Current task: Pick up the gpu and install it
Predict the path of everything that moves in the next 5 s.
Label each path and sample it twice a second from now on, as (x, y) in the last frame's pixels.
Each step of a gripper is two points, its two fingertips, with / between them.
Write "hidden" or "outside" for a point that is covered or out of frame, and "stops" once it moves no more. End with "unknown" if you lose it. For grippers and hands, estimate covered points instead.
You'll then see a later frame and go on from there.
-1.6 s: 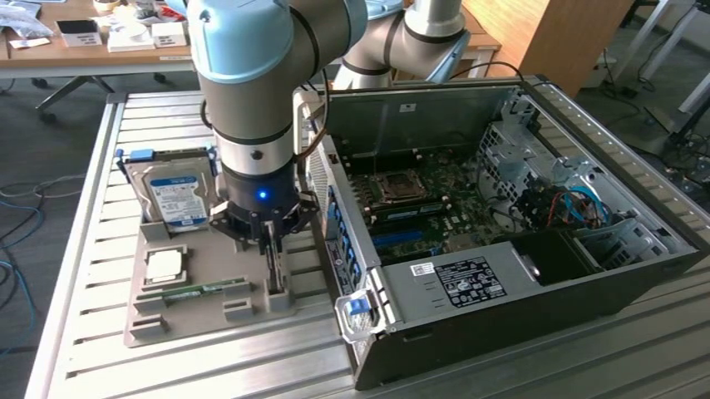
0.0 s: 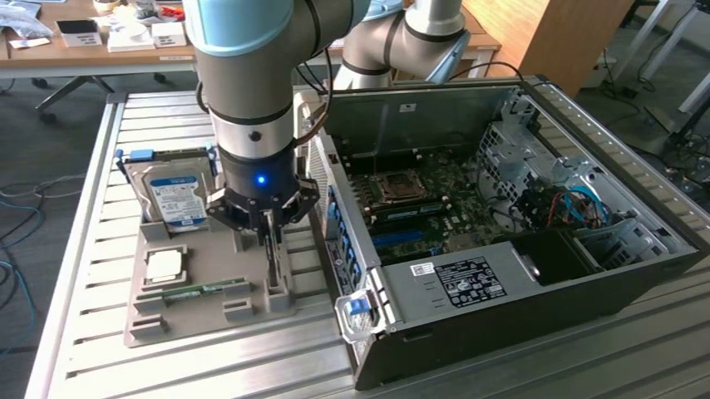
graphics card: (272, 245) (271, 243) (271, 242) (270, 237) (269, 232) (268, 225) (267, 217) (267, 210) (266, 203) (265, 194) (264, 186)
gripper: (278, 235)/(265, 237) (278, 235)/(265, 237) (277, 233)/(264, 235) (277, 229)/(264, 231) (277, 225)/(263, 227) (276, 218)/(262, 220) (275, 211)/(261, 213) (275, 205)/(260, 207) (274, 198)/(259, 200) (273, 190)/(258, 192) (272, 183)/(257, 185)

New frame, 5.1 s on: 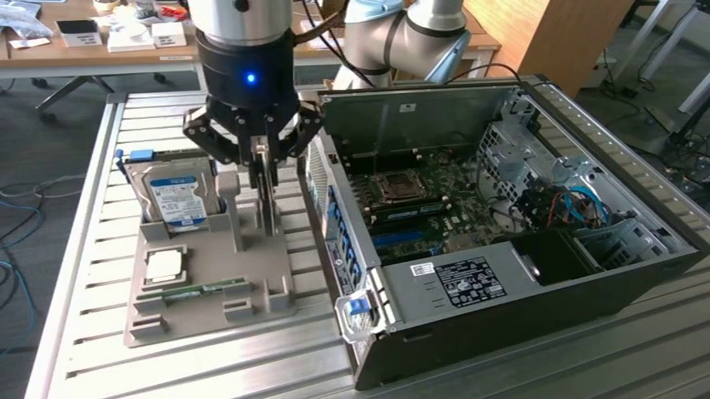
graphics card: (264, 184) (263, 177) (263, 170) (262, 163) (262, 160) (261, 157) (261, 154) (261, 151) (264, 149) (268, 149) (271, 148)
gripper: (272, 182)/(257, 183) (271, 175)/(256, 177) (271, 169)/(255, 171) (270, 163)/(254, 165) (270, 157)/(253, 159) (269, 153)/(253, 154) (269, 150)/(252, 151) (269, 149)/(252, 151) (270, 149)/(254, 151) (273, 149)/(257, 150) (276, 148)/(260, 150)

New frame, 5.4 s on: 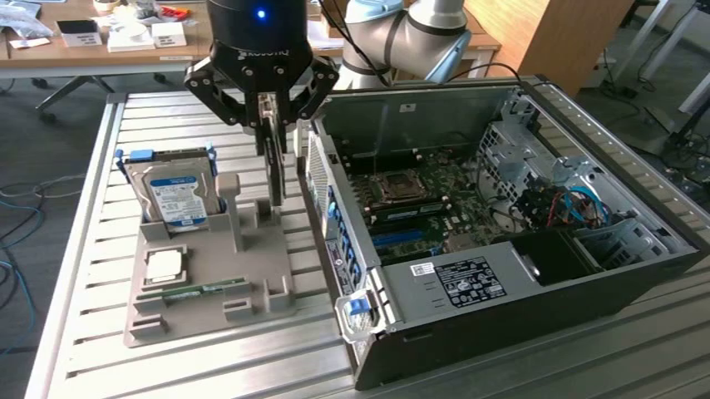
graphics card: (273, 147) (276, 147) (278, 146) (281, 145) (282, 145) (285, 145) (287, 145) (289, 144) (291, 144) stops
gripper: (279, 148)/(262, 150) (282, 148)/(265, 149) (284, 147)/(267, 149) (285, 147)/(269, 149) (287, 147)/(270, 149) (288, 147)/(272, 148) (290, 146)/(274, 148) (292, 146)/(276, 148) (294, 146)/(278, 148) stops

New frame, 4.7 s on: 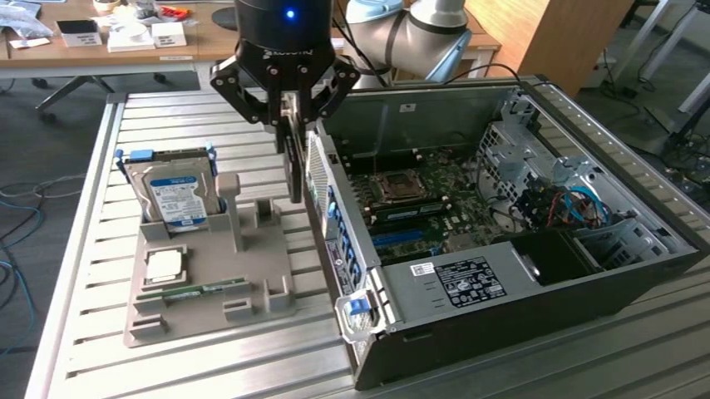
graphics card: (294, 144) (296, 143) (299, 143) (301, 143) (305, 143) (308, 142) (312, 142) (316, 142) (319, 142) (324, 141) (330, 140)
gripper: (297, 146)/(281, 147) (299, 145)/(283, 147) (300, 145)/(284, 147) (303, 145)/(287, 146) (306, 144)/(290, 146) (309, 144)/(294, 146) (313, 144)/(297, 145) (316, 143)/(300, 145) (319, 143)/(303, 144) (324, 142)/(308, 144) (329, 141)/(314, 143)

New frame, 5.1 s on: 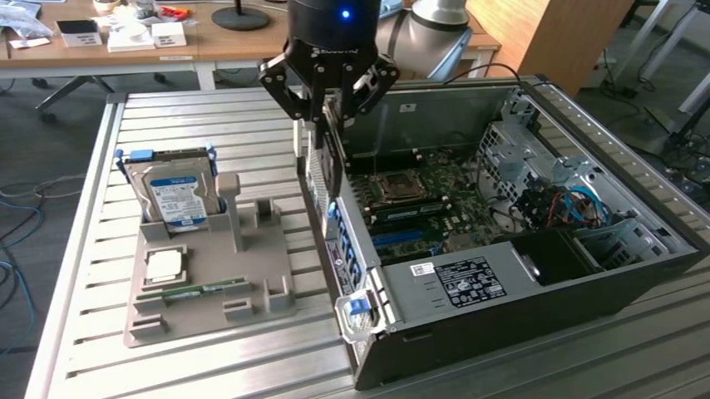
graphics card: (332, 140) (341, 139) (351, 138) (361, 137) (372, 135) (382, 134) (392, 133) (405, 132) (418, 130) (430, 129) (441, 128)
gripper: (331, 141)/(315, 143) (339, 140)/(324, 141) (349, 139)/(334, 140) (360, 137)/(345, 139) (371, 136)/(356, 137) (382, 134)/(367, 136) (392, 133)/(378, 134) (404, 131)/(390, 133) (415, 130)/(402, 131) (428, 128)/(415, 129) (441, 126)/(428, 127)

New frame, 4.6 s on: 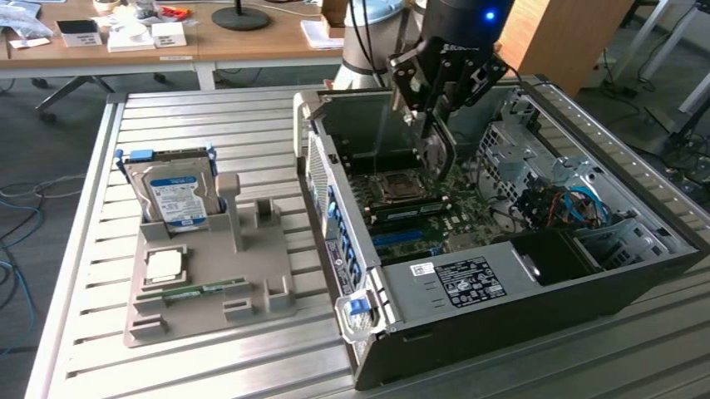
graphics card: (433, 129) (443, 127) (453, 126) (465, 124) (474, 122) (479, 121) (484, 121) (491, 120) (499, 120) (506, 119) (514, 119)
gripper: (431, 127)/(418, 129) (444, 126)/(431, 127) (457, 124)/(444, 125) (469, 122)/(457, 124) (481, 121)/(468, 122) (490, 120)/(477, 121) (490, 120)/(478, 121) (494, 119)/(482, 120) (504, 118)/(492, 119) (515, 116)/(503, 118) (525, 115)/(514, 116)

